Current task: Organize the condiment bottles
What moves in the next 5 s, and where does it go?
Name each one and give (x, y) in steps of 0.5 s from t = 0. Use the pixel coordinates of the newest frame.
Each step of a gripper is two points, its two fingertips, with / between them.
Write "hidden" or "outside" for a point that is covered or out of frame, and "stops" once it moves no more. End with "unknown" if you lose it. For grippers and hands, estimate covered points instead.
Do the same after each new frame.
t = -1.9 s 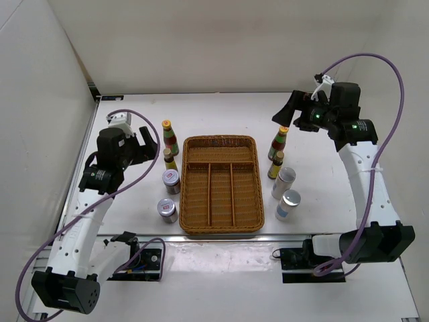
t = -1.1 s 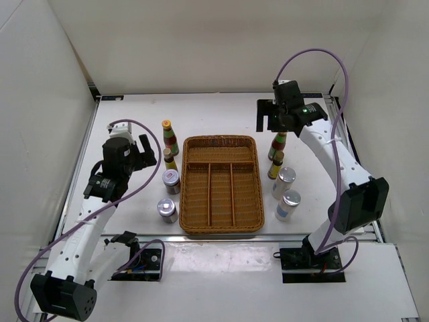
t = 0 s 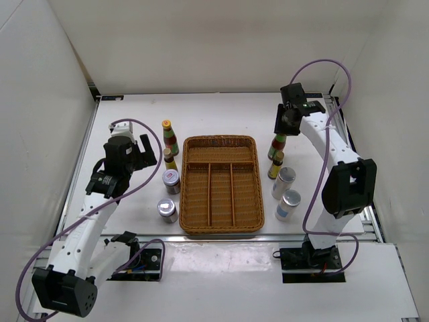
green-labelled sauce bottle with yellow cap: (278, 143) (259, 136) (242, 137) (237, 144) stops
green-labelled sauce bottle with yellow cap: (170, 138) (170, 138) (170, 138) (170, 138) (170, 138) (170, 138) (169, 135) (191, 121) (204, 142) stops
robot's left gripper: (129, 157)/(152, 152) (130, 157)/(153, 153) (130, 158)/(153, 153) (133, 158)/(156, 154) (144, 127)/(166, 122) (158, 127)/(177, 125) (162, 124)/(171, 124) (177, 96)/(187, 96) (200, 126)/(209, 128) (195, 121)/(216, 124) (174, 98)/(199, 99)
robot's right gripper: (279, 133)/(287, 134) (264, 119)/(273, 118) (240, 128)/(249, 126) (230, 134)/(251, 130) (240, 114)/(266, 111) (248, 120)/(273, 117) (255, 126)/(281, 123) (260, 129)/(287, 126) (271, 135)/(298, 134) (276, 145)/(301, 147) (268, 153)/(286, 154)

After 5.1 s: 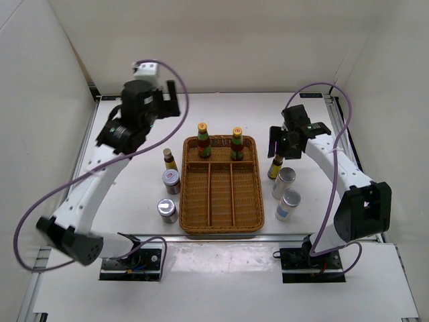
small yellow-labelled bottle: (276, 165) (276, 164) (267, 147) (253, 163) (246, 172) (245, 171) (245, 171) (245, 171) (245, 171) (245, 171) hidden
small yellow-labelled bottle: (170, 162) (170, 162) (170, 162) (170, 162) (170, 162) (170, 162) (170, 162) (170, 161) (194, 158) (234, 179) (246, 189)
robot's left gripper: (151, 100)/(177, 100) (131, 152)/(154, 150) (128, 149)/(152, 145) (134, 148)/(157, 145) (148, 148)/(171, 149) (155, 152)/(177, 153) (159, 152)/(177, 153) (165, 151)/(172, 151) (189, 127)/(197, 128) (240, 172)/(247, 177) (248, 178)/(254, 183)
robot's right gripper: (269, 156)/(285, 157) (276, 155)/(283, 156) (268, 137)/(275, 136) (250, 155)/(258, 154) (245, 164)/(253, 163) (240, 158)/(263, 155) (244, 151)/(268, 149) (246, 152)/(270, 149) (253, 149)/(278, 147) (268, 144)/(293, 145) (272, 150)/(297, 151)

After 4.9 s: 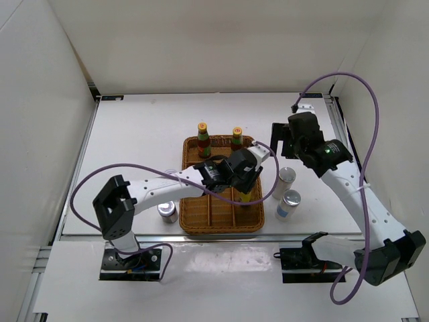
tall white shaker with silver lid: (284, 183) (284, 183) (284, 183) (284, 177) (285, 160) (239, 163) (214, 169) (216, 169) (221, 171) (222, 173) (221, 174)
robot's left gripper: (247, 179)/(253, 185) (246, 172)/(261, 184) (237, 157)/(259, 171) (146, 150)/(171, 148) (141, 163)/(165, 160) stops
robot's right gripper: (272, 148)/(298, 149) (270, 156)/(295, 157) (272, 168)/(295, 169) (273, 176)/(291, 177) (277, 160)/(294, 159) (223, 152)/(238, 143) (205, 170)/(217, 160) (206, 162)/(219, 155) (215, 167)/(228, 160) (215, 169)/(228, 162) (221, 154)/(243, 143)

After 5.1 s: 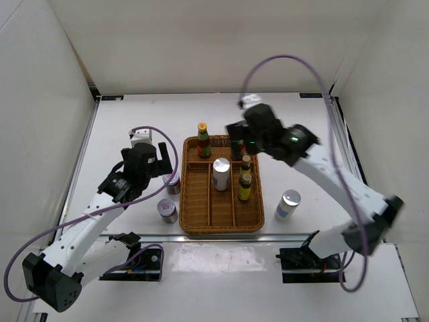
tall blue-labelled shaker with silver lid: (288, 205) (288, 205) (288, 205) (288, 205) (288, 201) (290, 184) hidden (290, 167) (290, 168) (292, 156) (282, 153)
robot's right gripper: (235, 148)/(260, 140) (272, 189)/(298, 191) (273, 187)/(299, 194) (280, 195)/(306, 201) (277, 203)/(301, 208) (289, 202)/(289, 202) (280, 185)/(306, 190) (286, 154)/(309, 162) (281, 163)/(301, 170) (287, 155)/(299, 159) (279, 135)/(294, 136)

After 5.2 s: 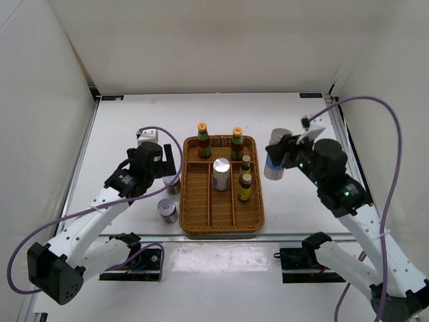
tall blue-labelled shaker with silver lid: (277, 154) (231, 187) (219, 194) (216, 195) (215, 199) (216, 201) (218, 205) (220, 210) stops
robot's left gripper: (147, 166)/(171, 163) (143, 165)/(166, 162) (138, 166)/(161, 164) (141, 165)/(164, 164) (140, 165)/(164, 163) (140, 165)/(164, 163) (138, 165)/(162, 164) (138, 165)/(163, 164) (161, 165)/(183, 166) (161, 173)/(181, 171) (163, 169)/(179, 168)
robot's right gripper: (266, 147)/(279, 144) (215, 188)/(223, 176) (206, 193)/(215, 183) (206, 195)/(215, 185) (204, 199)/(214, 190) (207, 198)/(216, 190) (204, 203)/(217, 190) (212, 196)/(226, 184) (209, 174)/(228, 161) (220, 179)/(239, 167) (219, 182)/(239, 169)

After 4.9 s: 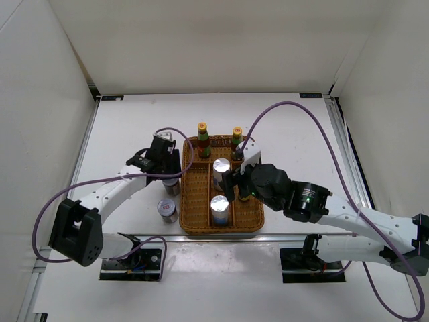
short dark spice jar with silver lid: (172, 183) (177, 159) (191, 166) (195, 173) stops
short dark spice jar with silver lid: (168, 211) (168, 211) (168, 211) (168, 211) (168, 211) (168, 211) (166, 212) (170, 206) (170, 206) (170, 206) (179, 189)
robot's left gripper: (163, 174)/(178, 173) (166, 149)/(183, 148) (184, 155)/(200, 155) (188, 162)/(205, 163) (174, 151)/(196, 151) (162, 198)/(185, 193) (157, 213)/(181, 207) (162, 197)/(185, 192) (160, 202)/(183, 197) (162, 205)/(179, 201) (165, 182)/(183, 180)

